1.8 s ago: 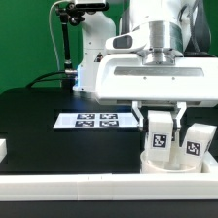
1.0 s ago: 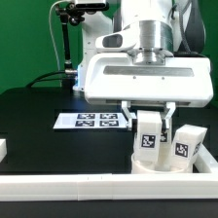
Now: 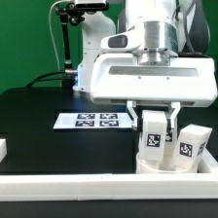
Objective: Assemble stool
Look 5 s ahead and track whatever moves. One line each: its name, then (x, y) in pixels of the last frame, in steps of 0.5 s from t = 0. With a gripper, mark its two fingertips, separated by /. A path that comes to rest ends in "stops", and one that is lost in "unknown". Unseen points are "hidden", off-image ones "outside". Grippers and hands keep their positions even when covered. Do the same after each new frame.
white stool leg: (154, 138) (153, 138) (153, 138) (153, 138) (152, 138) (152, 138) (150, 138) (147, 138) stops
white stool leg: (192, 147) (191, 147) (191, 148) (190, 148) (190, 148) (190, 148) (188, 149) stops
round white stool seat: (167, 166) (167, 166) (166, 167) (166, 167) (166, 167) (166, 167) (164, 168) stops
gripper: (143, 130)/(164, 130) (143, 130)/(164, 130) (139, 130)/(161, 131) (142, 130)/(164, 131) (143, 129)/(165, 130) (140, 130)/(162, 131) (142, 130)/(164, 131) (136, 131)/(158, 131) stops

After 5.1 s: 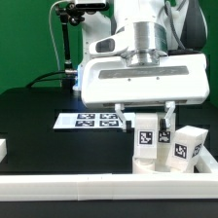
white stool leg: (164, 138) (165, 138) (165, 138) (165, 138) (165, 138) (165, 138) (165, 138) (165, 138) (166, 138) (167, 138) (169, 138)
gripper: (135, 132)/(157, 131) (126, 131)/(167, 130) (126, 112)/(169, 110) (126, 116)/(170, 113) (124, 119)/(166, 115) (124, 117)/(165, 115) (126, 119)/(168, 118) (128, 126)/(169, 125) (129, 128)/(156, 127) (133, 127)/(154, 127) (138, 127)/(155, 129)

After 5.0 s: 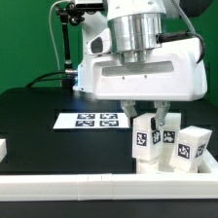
white stool leg: (147, 139) (153, 139) (154, 139) (156, 139) stops
white stool leg: (169, 138) (174, 138) stops
round white stool seat: (167, 168) (171, 168) stops
gripper: (138, 127)/(155, 129) (148, 126)/(157, 129) (159, 126)/(161, 130) (160, 125)/(159, 130) (159, 116)/(164, 123) (156, 117)/(167, 124) (145, 118)/(173, 120) (139, 119)/(177, 119) (135, 117)/(178, 114) (131, 118)/(169, 113) (140, 119)/(165, 114)

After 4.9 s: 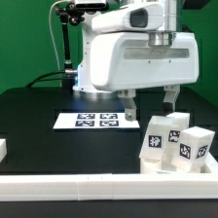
white stool leg: (156, 140) (156, 140) (156, 140) (156, 141) (156, 141) (153, 142) (157, 143) (154, 143) (153, 143) (153, 143) (151, 143)
white stool leg: (175, 138) (175, 138) (174, 138) (173, 138) (173, 138) (172, 138) (174, 138) (172, 138) (171, 138) stops
white stool leg: (193, 150) (193, 150) (193, 150) (193, 150) (193, 150) (192, 150) (196, 150) (197, 149) stops
gripper: (137, 119)/(165, 114) (147, 121)/(159, 115) (146, 131)/(158, 123) (148, 129)/(155, 124) (146, 128)/(157, 125) (140, 129)/(159, 127) (145, 128)/(168, 128) (145, 127)/(167, 128) (148, 127)/(167, 129) (153, 128)/(164, 131) (158, 128)/(158, 132)

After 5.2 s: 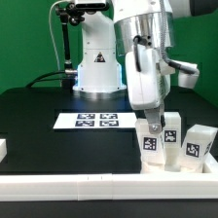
gripper: (159, 127)/(157, 132) (164, 126)/(156, 133) (162, 111)/(160, 116) (156, 114)/(173, 117) (147, 113)/(181, 113) (142, 114)/(183, 112) (141, 113)/(185, 109) (142, 114)/(179, 109) (147, 116)/(171, 111) (143, 120)/(165, 114) (140, 127)/(162, 120)

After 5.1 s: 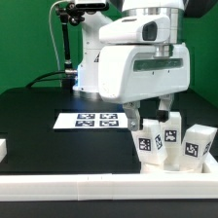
white stool leg: (149, 143) (149, 143) (147, 143) (148, 143) (150, 144) (153, 144) (157, 144) (160, 145) (163, 145) stops
white stool leg: (171, 137) (171, 137) (168, 137) (166, 137) (164, 137) (164, 137) (165, 137) (165, 137) stops
gripper: (139, 128)/(161, 121) (136, 134)/(158, 126) (141, 132)/(153, 128) (139, 132)/(155, 129) (137, 131)/(157, 130) (141, 130)/(164, 131) (146, 130)/(167, 132) (152, 129)/(169, 132) (160, 129)/(168, 133) (166, 129)/(165, 134) (168, 127)/(163, 136)

